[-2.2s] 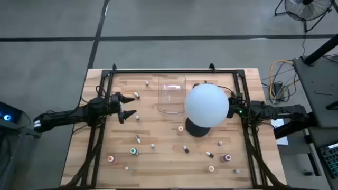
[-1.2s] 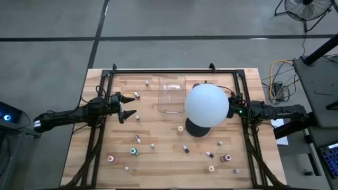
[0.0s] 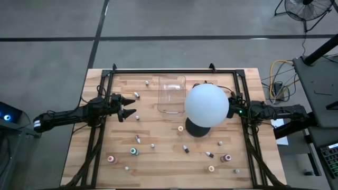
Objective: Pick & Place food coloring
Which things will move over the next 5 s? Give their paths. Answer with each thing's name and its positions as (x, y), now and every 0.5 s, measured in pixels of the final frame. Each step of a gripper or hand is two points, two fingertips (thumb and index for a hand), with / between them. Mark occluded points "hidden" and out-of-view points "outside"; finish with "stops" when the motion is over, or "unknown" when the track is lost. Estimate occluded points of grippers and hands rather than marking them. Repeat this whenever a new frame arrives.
human hand: outside outside outside outside outside (134, 189)/(130, 185) (138, 188)/(133, 185) (143, 187)/(139, 184) (146, 182)/(142, 179) (145, 179)/(142, 177) (146, 179)/(142, 176)
robot's left gripper: (136, 103)/(138, 111) (133, 96)/(137, 105) (134, 88)/(139, 97) (133, 72)/(142, 81) (131, 59)/(142, 67) (135, 60)/(145, 68) (141, 70)/(148, 79) (144, 76)/(148, 86) (145, 78)/(148, 88) (145, 78)/(148, 87) (146, 80)/(148, 85)

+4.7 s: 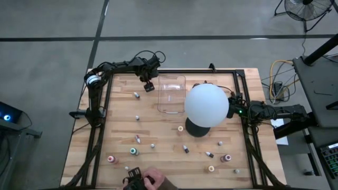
human hand: (145, 179)/(142, 177) (146, 179)/(142, 176) (146, 178)/(142, 176) (145, 178)/(142, 176) (145, 178)/(142, 176) (140, 183)/(137, 181) outside outside outside outside outside
robot's left gripper: (145, 79)/(148, 86) (146, 81)/(148, 86) (147, 81)/(149, 85) (146, 81)/(148, 85) (147, 82)/(147, 83) (144, 79)/(145, 80) (141, 79)/(141, 80) (135, 88)/(136, 90) (127, 98)/(128, 99) (140, 93)/(140, 94) (155, 87)/(156, 88)

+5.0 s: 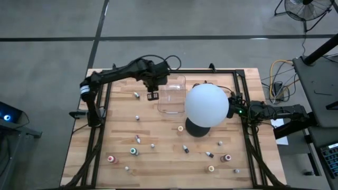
robot's left gripper: (155, 87)/(156, 88) (163, 94)/(163, 95) (165, 99)/(165, 100) (164, 101)/(165, 103) (166, 104)/(167, 105) (166, 105)/(167, 107) (166, 106)/(167, 107) (166, 105)/(167, 108) (165, 102)/(168, 107) (164, 97)/(168, 105) (158, 87)/(164, 93)

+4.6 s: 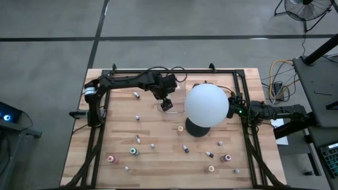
human hand: outside outside outside outside (121, 174)/(118, 172) (111, 174)/(108, 171) (91, 187)/(92, 179) (90, 185)/(92, 177) (92, 185)/(94, 177) (95, 184)/(97, 176) (95, 184)/(97, 176)
robot's left gripper: (163, 95)/(167, 103) (156, 86)/(163, 92) (145, 80)/(153, 83) (138, 81)/(147, 79) (136, 87)/(145, 84) (132, 93)/(140, 89) (134, 94)/(142, 89) (130, 96)/(138, 92) stops

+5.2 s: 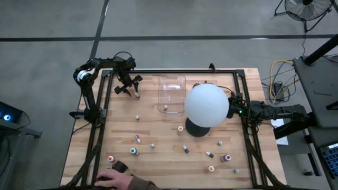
small dark food coloring bottle with white cap: (137, 96) (137, 96) (137, 96) (137, 96) (138, 95) (142, 86) (146, 76) (144, 79) (146, 86) (157, 92) (163, 95)
human hand: (95, 184)/(97, 176) (95, 184)/(98, 176) (96, 185)/(98, 176) (96, 185)/(98, 176) (95, 186)/(97, 178) (98, 189)/(95, 181) (109, 188)/(108, 173) outside outside outside outside
robot's left gripper: (132, 96)/(137, 93) (134, 95)/(139, 92) (134, 95)/(138, 93) (135, 95)/(137, 94) (136, 94)/(137, 93) (141, 83)/(142, 83) (148, 71)/(148, 71) (145, 76)/(146, 76) (144, 80)/(145, 81) (160, 88)/(160, 89) (165, 90)/(166, 91)

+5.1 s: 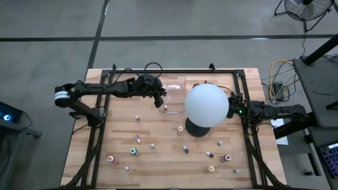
robot's left gripper: (166, 91)/(167, 92) (164, 89)/(164, 90) (167, 94)/(167, 94) (167, 94)/(168, 94) (167, 95)/(167, 96) (167, 98)/(167, 98) (166, 96)/(167, 97) (169, 96)/(170, 97) (169, 98)/(169, 99) stops

